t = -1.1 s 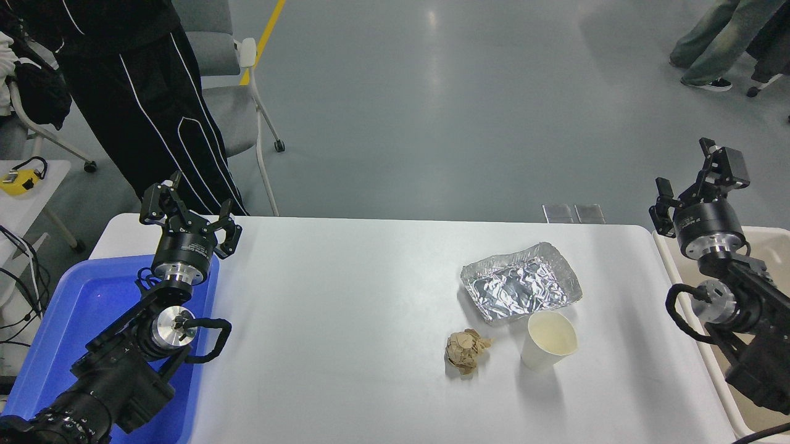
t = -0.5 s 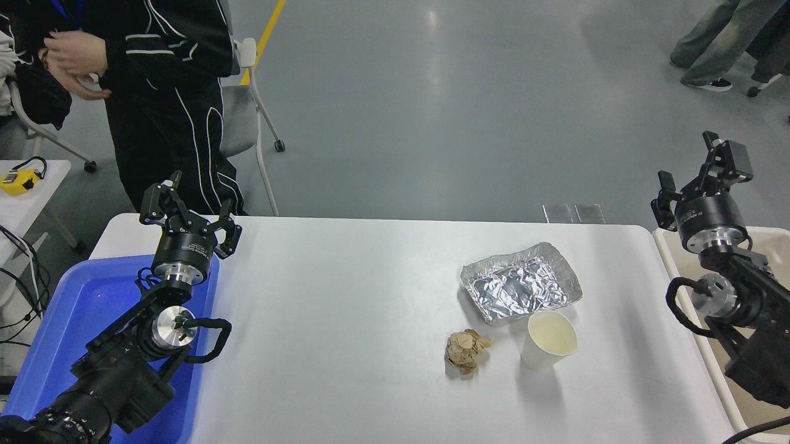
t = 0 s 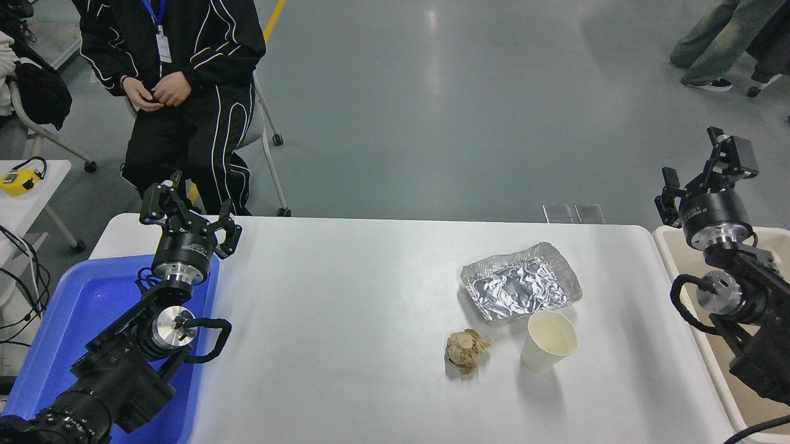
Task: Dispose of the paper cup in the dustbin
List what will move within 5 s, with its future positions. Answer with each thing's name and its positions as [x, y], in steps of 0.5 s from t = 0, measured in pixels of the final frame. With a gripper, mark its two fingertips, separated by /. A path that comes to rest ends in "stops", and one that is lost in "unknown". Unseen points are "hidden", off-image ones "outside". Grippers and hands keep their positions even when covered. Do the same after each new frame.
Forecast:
white paper cup: [548, 339] [548, 339] [548, 339] [548, 339] [548, 339] [548, 339] [548, 339] [548, 339] [568, 339] [569, 282] [610, 202]
right gripper: [667, 169]/[713, 128] [661, 140]/[703, 99] [640, 126]/[670, 91] [599, 188]/[612, 174] [563, 228]/[570, 217] [539, 267]/[544, 256] [540, 316]/[544, 307] [550, 339]/[555, 332] [579, 334]/[586, 340] [578, 279]/[585, 285] [621, 202]/[626, 210]

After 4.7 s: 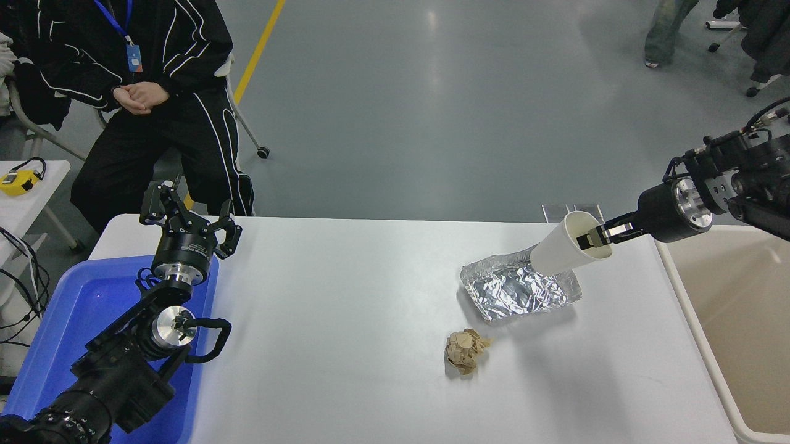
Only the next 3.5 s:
white paper cup: [570, 243] [637, 174] [759, 207] hidden [765, 323] [726, 393] hidden hidden
right gripper: [580, 239]/[585, 248] [650, 177]/[655, 185] [767, 207]/[774, 218] outside [769, 318]/[776, 311] [759, 310]/[769, 301] outside [721, 92]/[749, 44]

